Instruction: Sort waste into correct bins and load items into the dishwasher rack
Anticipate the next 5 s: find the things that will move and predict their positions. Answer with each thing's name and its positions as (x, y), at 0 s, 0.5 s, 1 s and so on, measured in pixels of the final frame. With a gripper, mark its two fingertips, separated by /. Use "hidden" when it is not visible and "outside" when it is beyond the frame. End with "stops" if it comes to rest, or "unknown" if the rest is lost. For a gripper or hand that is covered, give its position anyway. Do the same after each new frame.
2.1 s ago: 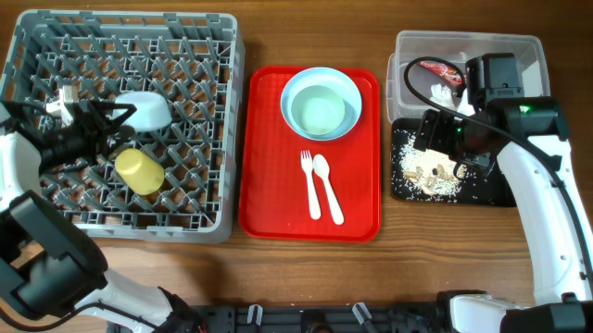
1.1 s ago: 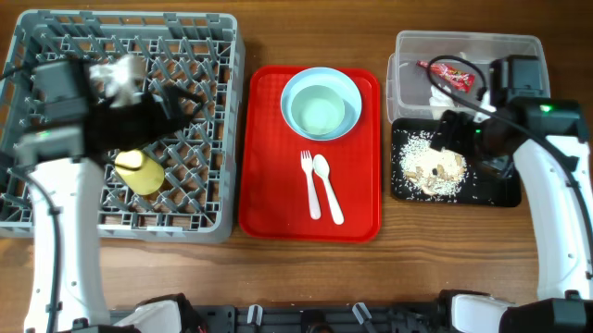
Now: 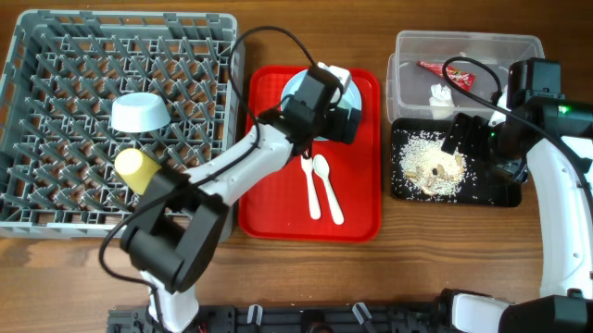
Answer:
pale green bowl: hidden (318, 110) hidden hidden hidden (204, 60) (194, 76) (184, 87) (176, 93) hidden (175, 93)
robot's left gripper: (322, 104)/(359, 119) (325, 119)/(348, 128) (336, 120)/(336, 120) (337, 102)/(337, 102) (284, 59)/(284, 59) (206, 51)/(206, 51) (195, 67)/(195, 67) (159, 74)/(162, 66) (141, 74)/(148, 52) (184, 111)/(215, 86) (261, 150)/(307, 137)

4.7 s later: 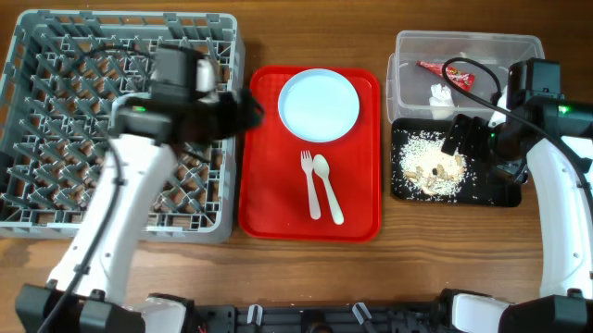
white plastic fork: (310, 185) (310, 185) (310, 185) (309, 185) (308, 186) (306, 186) (305, 187) (304, 187) (302, 188) (274, 174) (226, 149)
robot's left gripper: (221, 129)/(263, 112) (280, 159)/(324, 147) (278, 175)/(316, 165) (281, 175)/(312, 166) (286, 168)/(314, 160) (283, 171)/(307, 164) (288, 171)/(304, 166) (292, 170)/(301, 168) (293, 170)/(300, 168) (289, 152)/(295, 150) (219, 120)/(225, 120)

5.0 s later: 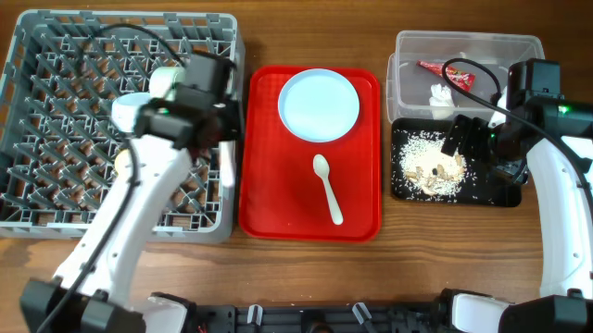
white plastic fork: (226, 149) (213, 144) (212, 141) (221, 154) stops
white plastic spoon: (328, 189) (328, 189) (328, 189) (328, 189) (328, 189) (328, 189) (327, 189) (321, 190) (289, 159) (240, 135) (212, 133)
robot's left gripper: (219, 120)/(225, 120) (200, 113)/(205, 112) (190, 117)/(222, 115) (233, 123)/(268, 119) (298, 156)/(331, 147) (311, 181)/(339, 176) (312, 183)/(327, 181) (317, 182)/(321, 182) (301, 158)/(302, 158) (216, 106)/(217, 106) (198, 112)/(208, 112)

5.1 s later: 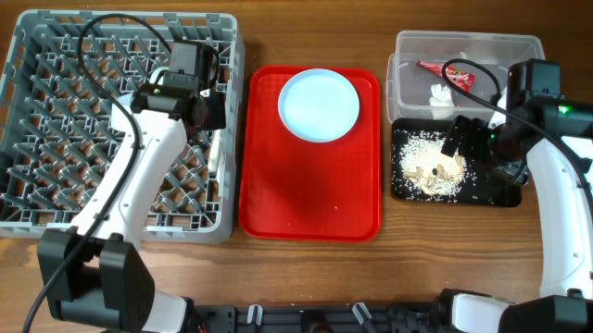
light blue plate: (319, 105) (319, 105) (312, 110) (296, 121) (286, 128) (279, 114) (248, 86) (218, 82) (220, 96) (220, 107) (220, 110)
robot's left gripper: (196, 112)/(210, 112) (241, 85)/(269, 89) (326, 114)/(348, 128) (323, 144)/(331, 150) (320, 154)/(320, 154) (324, 138)/(324, 138) (264, 79)/(264, 79) (228, 73)/(228, 73) (208, 76)/(218, 73) (169, 88)/(206, 74) (142, 165)/(185, 141)
robot's right gripper: (446, 148)/(493, 168) (446, 148)/(494, 168) (446, 148)/(493, 168) (446, 148)/(493, 168) (446, 148)/(493, 168) (446, 148)/(494, 168) (446, 148)/(493, 168) (446, 148)/(493, 168) (446, 149)/(493, 168) (427, 133)/(471, 148) (404, 117)/(449, 123)

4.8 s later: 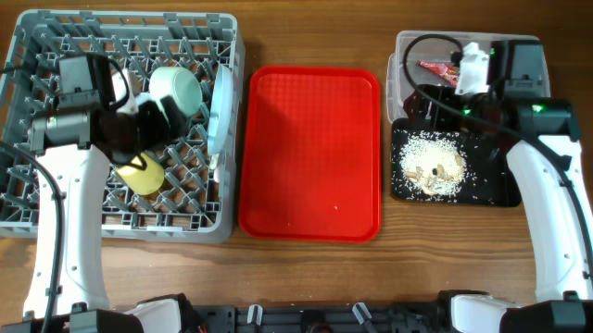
robot's left gripper: (145, 144)/(187, 122) (140, 173)/(184, 149) (135, 202)/(188, 192) (134, 220)/(188, 211) (134, 220)/(188, 212) (135, 220)/(188, 212) (135, 220)/(188, 212) (135, 220)/(188, 212) (135, 220)/(188, 212) (135, 220)/(188, 212) (139, 183)/(189, 178)
robot's right gripper: (405, 105)/(450, 110) (410, 124)/(456, 131) (426, 167)/(476, 172) (425, 170)/(475, 176) (426, 160)/(475, 165) (426, 170)/(479, 159) (408, 176)/(456, 167) stops

